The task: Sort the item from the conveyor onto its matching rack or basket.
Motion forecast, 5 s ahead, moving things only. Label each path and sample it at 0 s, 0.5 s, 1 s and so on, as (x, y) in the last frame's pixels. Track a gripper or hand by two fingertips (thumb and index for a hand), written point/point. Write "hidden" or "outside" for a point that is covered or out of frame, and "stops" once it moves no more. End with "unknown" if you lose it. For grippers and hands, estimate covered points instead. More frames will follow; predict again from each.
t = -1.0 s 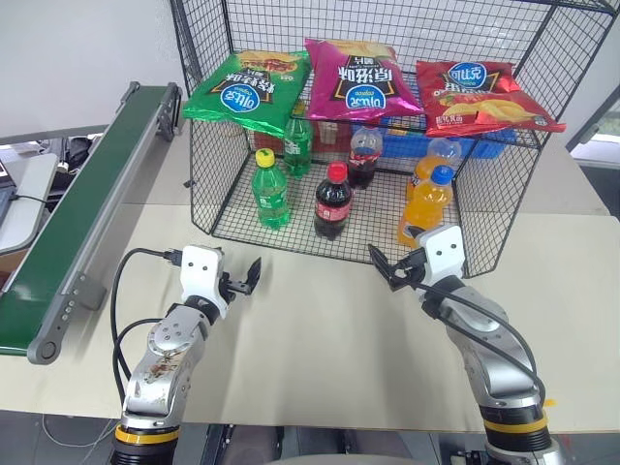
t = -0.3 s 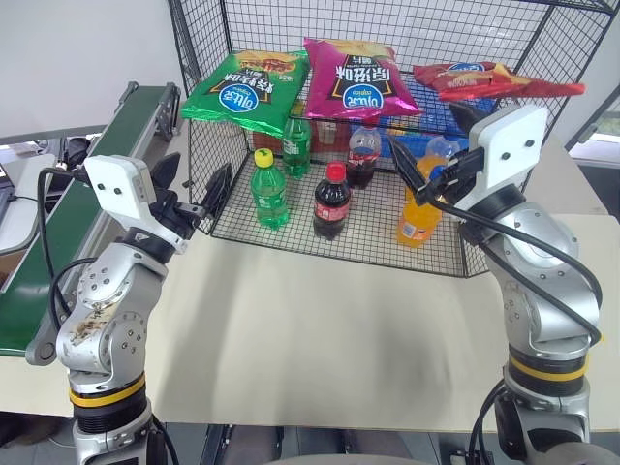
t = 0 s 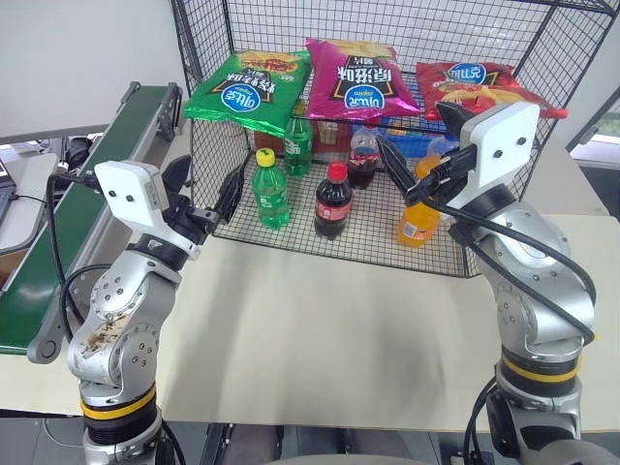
cola bottle with red cap: (332, 201) (332, 201) (282, 70) (90, 46) (104, 86) (80, 112) (56, 154) (33, 196) (14, 244) (5, 299) (26, 299)
left gripper: (190, 155)/(242, 165) (193, 170)/(243, 180) (203, 177)/(251, 192) (178, 208)/(228, 218) (139, 228)/(194, 232) (110, 238)/(163, 236) (68, 241)/(104, 239) (25, 245)/(45, 242) (0, 247)/(10, 244) outside outside
right gripper: (377, 136)/(436, 102) (378, 139)/(440, 98) (372, 144)/(432, 101) (341, 177)/(386, 134) (329, 201)/(362, 158) (316, 199)/(348, 152) (290, 194)/(316, 138) (264, 188)/(283, 124) (248, 184)/(263, 115) (246, 182)/(262, 113) (252, 185)/(269, 116)
human hand: outside (328, 179)/(353, 171) (221, 8)/(247, 0) (66, 19)/(81, 10) (82, 48)/(96, 40) (54, 43)/(72, 26) outside outside outside outside outside

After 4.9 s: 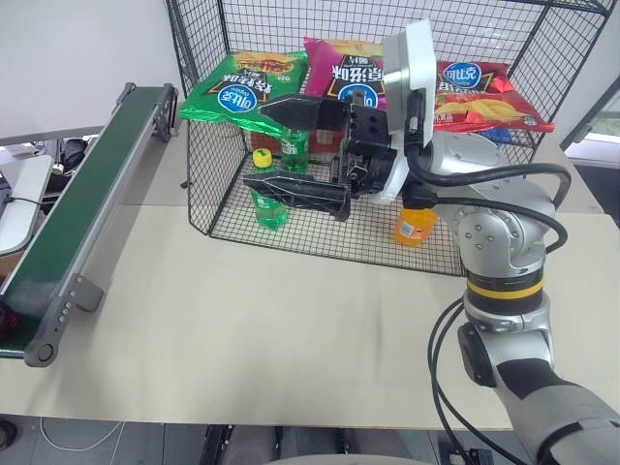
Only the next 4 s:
cola bottle with red cap: (3, 319) (118, 220) (264, 229) (328, 200) (342, 190) (333, 196) (333, 196) (332, 196) (327, 198)
red chip bag: (474, 98) (474, 98) (482, 99) (487, 100) (487, 100) (487, 100) (487, 100) (482, 100) (478, 99)
left gripper: outside (131, 199)/(167, 209) (262, 217)/(299, 232) (320, 193)/(353, 203) (332, 184)/(364, 194) (325, 186)/(366, 196) (316, 193)/(356, 205) (296, 206)/(334, 226) (255, 231)/(289, 256)
right gripper: (242, 179)/(259, 108) (290, 206)/(310, 148) (323, 231)/(358, 189) (350, 226)/(393, 200) (360, 222)/(406, 201) (361, 211)/(408, 188) (354, 209)/(400, 188) (350, 212)/(393, 189) (356, 217)/(396, 192)

